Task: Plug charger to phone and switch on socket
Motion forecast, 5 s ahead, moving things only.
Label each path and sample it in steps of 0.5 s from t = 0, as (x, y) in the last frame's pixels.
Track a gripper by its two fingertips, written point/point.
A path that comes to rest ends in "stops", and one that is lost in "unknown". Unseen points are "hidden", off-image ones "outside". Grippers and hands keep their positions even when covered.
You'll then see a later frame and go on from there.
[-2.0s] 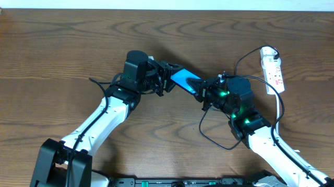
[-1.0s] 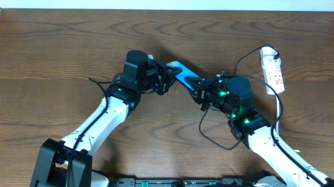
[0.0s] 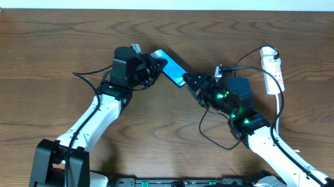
blue-screen smartphone: (170, 68) (172, 74) (174, 80) (178, 85) stops
black charger cable: (236, 103) (236, 103) (236, 103) (236, 103) (236, 103) (236, 103) (236, 103) (239, 106) (247, 112) stops
robot's left gripper: (166, 62)/(166, 61) (164, 70)/(165, 69) (169, 73)/(170, 73) (175, 78)/(175, 77) stops
robot's right gripper: (183, 75)/(186, 85) (193, 79)/(202, 89) (206, 86)/(220, 99) (211, 85)/(228, 97) (220, 95)/(230, 112) (220, 91)/(227, 106) (220, 94)/(220, 94) (216, 92)/(216, 92) (225, 122)/(225, 122) (222, 121)/(229, 124) (215, 112)/(237, 125)

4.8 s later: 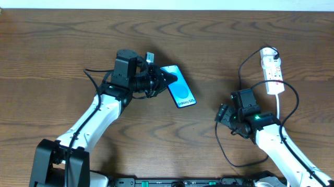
robot's right gripper: (217, 116)/(236, 126) (215, 112)/(236, 125) (214, 105)/(235, 118) (214, 102)/(234, 116) (217, 106)/(233, 121) (214, 103)/(230, 118) (213, 106)/(227, 119) (209, 117)/(221, 125) (214, 122)/(217, 124) (214, 124)/(214, 124) (208, 117)/(208, 117)

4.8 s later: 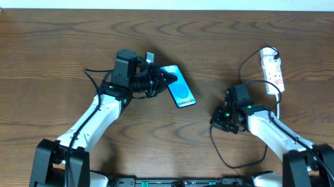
blue-screen smartphone: (178, 86) (182, 82) (185, 78) (186, 77) (186, 77) (186, 76) (185, 76) (185, 76) (184, 78) stops
black charger cable: (243, 112) (237, 109) (232, 106) (229, 106) (228, 108) stops
robot's left gripper: (176, 79)/(176, 78) (181, 70)/(182, 69) (185, 67)/(185, 67) (187, 70)/(187, 70) (187, 69)/(187, 69) (186, 68)/(186, 68) (186, 68)/(186, 68) (185, 68)/(186, 68) (185, 70)/(185, 70) stops
robot's right gripper: (210, 125)/(210, 125) (203, 103)/(203, 103) (197, 114)/(197, 114) (193, 123)/(193, 123) (194, 129)/(194, 129) (194, 129)/(194, 129) (194, 129)/(194, 129) (194, 128)/(194, 128) (189, 131)/(189, 131) stops

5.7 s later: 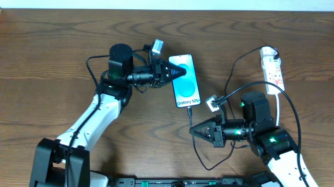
blue-screen smartphone: (185, 81) (185, 82) (186, 83) (185, 75) (184, 75) (184, 75) (181, 72) (187, 79) (188, 78) (181, 85) (174, 92)
robot's left gripper: (185, 73)/(185, 73) (186, 73)/(186, 73) (186, 75)/(187, 75) (184, 67)/(185, 67) (184, 67)/(185, 67) (184, 67)/(185, 67) (182, 65)/(183, 65) (189, 71)/(189, 71) (189, 71)/(189, 70) (183, 76)/(184, 76) (172, 87)/(172, 86)
robot's right gripper: (190, 131)/(190, 131) (190, 129)/(190, 129) (189, 127)/(191, 124) (188, 123)/(194, 115) (188, 121)/(197, 115) (191, 115)/(191, 115) (186, 110)/(186, 110) (186, 112)/(193, 108) (208, 119)/(234, 108) (222, 113)/(251, 105) (223, 114)/(252, 107)

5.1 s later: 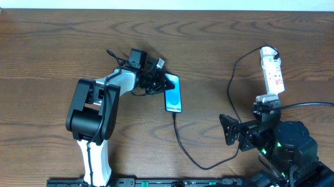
robot's left gripper: (172, 87)/(172, 86) (170, 88)/(174, 86) (168, 89)/(175, 86) (158, 88)/(172, 84) (150, 87)/(166, 82) (141, 86)/(159, 82) (128, 77)/(148, 74) (103, 63)/(129, 58) (78, 84)/(108, 78) (62, 109)/(93, 101) (61, 119)/(92, 111)
robot's right gripper: (224, 114)/(253, 107) (225, 112)/(255, 107) (227, 110)/(257, 106) (228, 109)/(259, 106) (229, 109)/(259, 106) (229, 113)/(259, 110) (229, 113)/(260, 110) (230, 113)/(260, 110) (228, 114)/(258, 110) (225, 95)/(257, 94) (207, 73)/(235, 78)

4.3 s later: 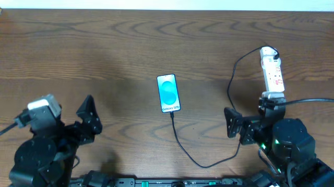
robot's left gripper: (66, 104)/(97, 97) (60, 111)/(92, 103) (57, 132)/(89, 123) (54, 133)/(85, 123) (44, 142)/(77, 130) (24, 177)/(56, 166) (23, 185)/(55, 173) stops
robot's right gripper: (229, 106)/(259, 104) (209, 76)/(239, 78) (221, 75)/(241, 81) (235, 84)/(246, 88) (242, 84)/(254, 89) (245, 83)/(255, 88) (274, 89)/(274, 89) (297, 90)/(297, 90) (290, 72)/(290, 72) (278, 70)/(278, 70) (278, 66)/(278, 66)

